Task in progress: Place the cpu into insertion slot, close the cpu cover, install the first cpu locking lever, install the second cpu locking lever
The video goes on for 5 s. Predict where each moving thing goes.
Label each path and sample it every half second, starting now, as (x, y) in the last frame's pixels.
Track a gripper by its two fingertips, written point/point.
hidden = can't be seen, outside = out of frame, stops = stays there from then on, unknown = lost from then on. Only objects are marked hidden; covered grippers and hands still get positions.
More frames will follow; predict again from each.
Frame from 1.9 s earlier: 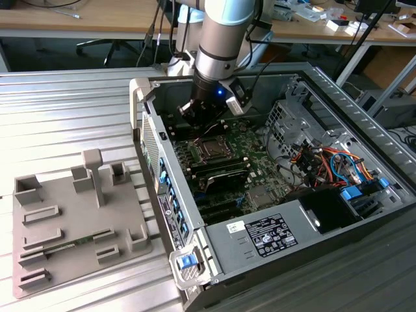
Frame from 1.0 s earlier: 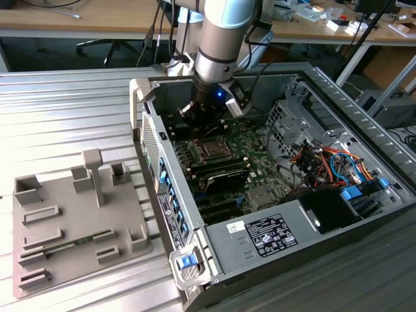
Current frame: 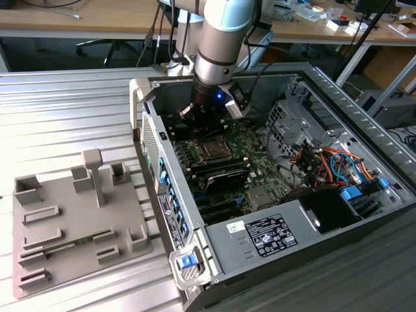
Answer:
gripper: (201, 134)/(201, 134) (201, 134)/(201, 134) (201, 135)/(200, 135) (201, 135)/(200, 135) (201, 135)/(201, 135) (204, 134)/(204, 135) (205, 134)/(205, 134) (208, 134)/(207, 134) (209, 134)/(209, 134) (211, 133)/(210, 133) (213, 133)/(213, 133)

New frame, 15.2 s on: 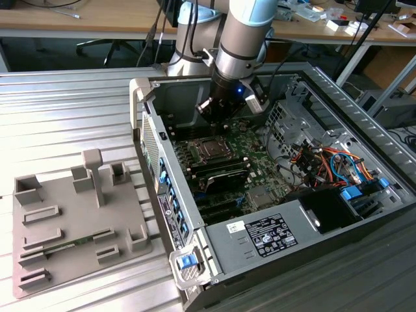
gripper: (216, 128)/(216, 128) (217, 126)/(217, 126) (218, 123)/(218, 124) (218, 122)/(218, 122) (220, 124)/(220, 124) (223, 128)/(223, 128) (225, 131)/(225, 131) (227, 134)/(227, 134) (228, 132)/(228, 132) (230, 129)/(229, 129) (230, 128)/(230, 128)

